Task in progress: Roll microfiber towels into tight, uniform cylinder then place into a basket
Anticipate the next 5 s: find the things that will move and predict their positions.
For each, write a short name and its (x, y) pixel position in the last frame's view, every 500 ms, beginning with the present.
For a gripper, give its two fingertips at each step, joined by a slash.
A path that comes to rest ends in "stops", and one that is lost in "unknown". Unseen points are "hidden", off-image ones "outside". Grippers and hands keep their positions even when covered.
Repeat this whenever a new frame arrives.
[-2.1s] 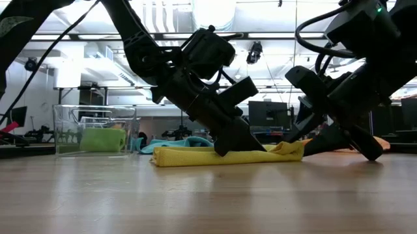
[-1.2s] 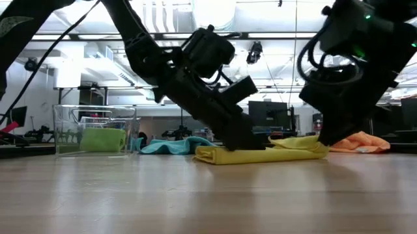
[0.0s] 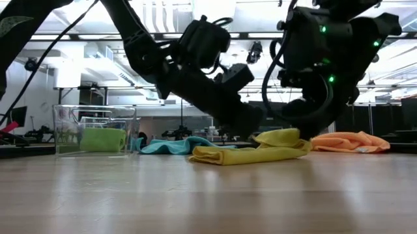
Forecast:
yellow microfiber towel: (255, 150) (241, 152) (232, 152) (217, 153) (204, 155) (198, 157) (195, 157) stops
robot's left gripper: (257, 127)/(257, 127) (255, 120)/(255, 120) (257, 97)/(257, 97) (199, 21)/(199, 21) (187, 35)/(187, 35) (189, 65)/(189, 65) (220, 113)/(220, 113) (223, 134)/(223, 134) (222, 131)/(222, 131) (209, 139)/(209, 139) (197, 155)/(197, 155)
robot's right gripper: (303, 140)/(303, 139) (288, 136)/(288, 136) (286, 145)/(286, 144) (269, 140)/(269, 140) (257, 140)/(257, 140) (257, 154)/(257, 154) stops

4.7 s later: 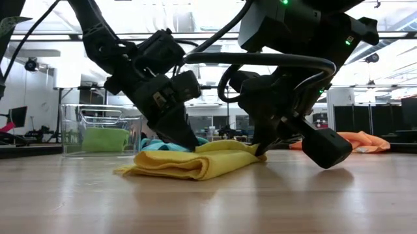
yellow microfiber towel: (195, 161) (196, 159) (197, 157) (197, 156) (195, 155) (194, 154) (194, 154) (191, 156) (187, 158) (183, 159) (182, 161)
robot's left gripper: (199, 151)/(199, 151) (196, 157)/(196, 157) (195, 159)/(195, 159) (194, 160)/(194, 160) (195, 160)/(195, 160) (194, 161)/(194, 161) (194, 161)/(194, 161) (195, 161)/(195, 161) (196, 120)/(196, 120) (217, 124)/(217, 124) (210, 155)/(210, 155)
robot's right gripper: (256, 155)/(256, 155) (257, 151)/(253, 146) (282, 127)/(278, 122) (266, 127)/(266, 127) (246, 141)/(246, 141) (256, 122)/(256, 122) (235, 118)/(235, 118) (232, 140)/(232, 140) (233, 152)/(233, 152) (228, 158)/(228, 158) (229, 159)/(229, 159)

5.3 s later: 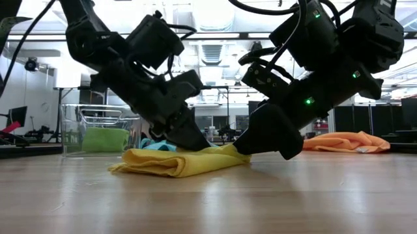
yellow microfiber towel: (182, 161) (185, 160) (193, 157) (199, 156) (206, 156) (212, 157) (218, 155) (223, 153) (237, 154) (246, 155) (246, 155)
robot's left gripper: (206, 162)/(206, 162) (201, 177)/(201, 177) (210, 171)/(210, 171) (227, 159)/(227, 159) (234, 159)/(234, 159) (247, 152)/(247, 152) (253, 143)/(253, 143) (257, 129)/(257, 129) (252, 138)/(252, 138) (235, 105)/(235, 105) (209, 91)/(209, 91)
robot's right gripper: (229, 159)/(229, 159) (229, 149)/(229, 148) (250, 103)/(250, 103) (261, 100)/(261, 100) (262, 100)/(263, 100) (264, 98)/(265, 98) (269, 95)/(269, 94) (281, 87)/(281, 87) (281, 90)/(282, 90) (322, 113)/(322, 113) (344, 138)/(344, 146)

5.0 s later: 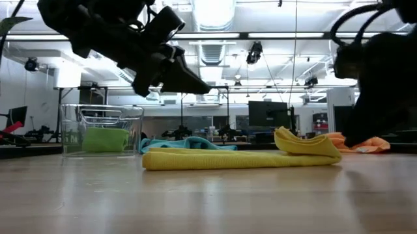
yellow microfiber towel: (246, 155) (246, 155) (248, 153) (244, 152) (237, 151) (235, 152) (234, 153) (232, 154) stops
robot's left gripper: (209, 91)/(209, 91) (209, 91)/(209, 91) (226, 119)/(226, 119) (262, 87)/(262, 87) (273, 92)/(273, 92) (272, 131)/(272, 131) (269, 118)/(269, 118) (268, 124)/(268, 124) (265, 129)/(265, 129) (261, 145)/(261, 145) (259, 163)/(259, 163)
robot's right gripper: (344, 138)/(344, 146) (333, 166)/(327, 160) (329, 162)/(328, 161) (316, 146)/(316, 146) (298, 142)/(298, 142) (295, 141)/(295, 141) (296, 144)/(296, 144) (296, 151)/(296, 151) (294, 151)/(294, 151) (293, 151)/(293, 151) (300, 138)/(301, 134)

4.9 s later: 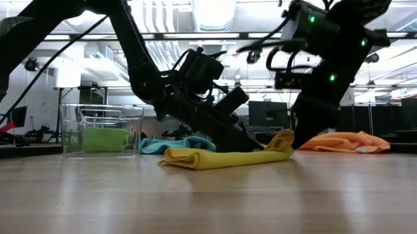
yellow microfiber towel: (231, 155) (230, 155) (230, 155) (229, 155) (228, 155) (248, 150) (246, 149) stops
robot's left gripper: (260, 163)/(260, 163) (256, 158)/(256, 158) (256, 157)/(256, 157) (255, 158)/(255, 158) (253, 154)/(253, 154) (241, 115)/(241, 115) (240, 141)/(240, 141) (250, 161)/(250, 161) (255, 157)/(255, 157) (244, 128)/(244, 128) (236, 119)/(236, 119)
robot's right gripper: (294, 146)/(295, 143) (300, 122)/(311, 129) (287, 138)/(300, 150) (277, 142)/(288, 152) (285, 150)/(285, 151) (291, 139)/(292, 139) (286, 136)/(286, 135) (275, 135)/(276, 135) (275, 132)/(276, 132) stops

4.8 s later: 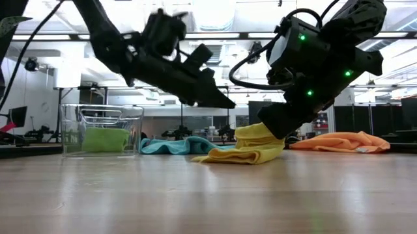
yellow microfiber towel: (244, 147) (244, 147) (242, 148) (238, 148) (234, 149) (229, 149) (222, 149) (220, 150) (220, 150) (220, 151) (212, 150)
robot's left gripper: (235, 106)/(235, 106) (250, 129)/(250, 129) (252, 151)/(252, 151) (251, 149)/(251, 149) (242, 141)/(242, 141) (226, 121)/(226, 121) (226, 121)/(226, 121) (240, 112)/(240, 112) (244, 125)/(244, 125) (237, 136)/(237, 136) (230, 140)/(230, 140)
robot's right gripper: (275, 130)/(275, 130) (274, 130)/(275, 130) (273, 134)/(273, 133) (264, 139)/(264, 139) (266, 142)/(266, 142) (261, 141)/(261, 141) (255, 143)/(255, 142) (257, 147)/(257, 146) (258, 150)/(258, 150) (258, 150)/(258, 150) (244, 138)/(244, 138)

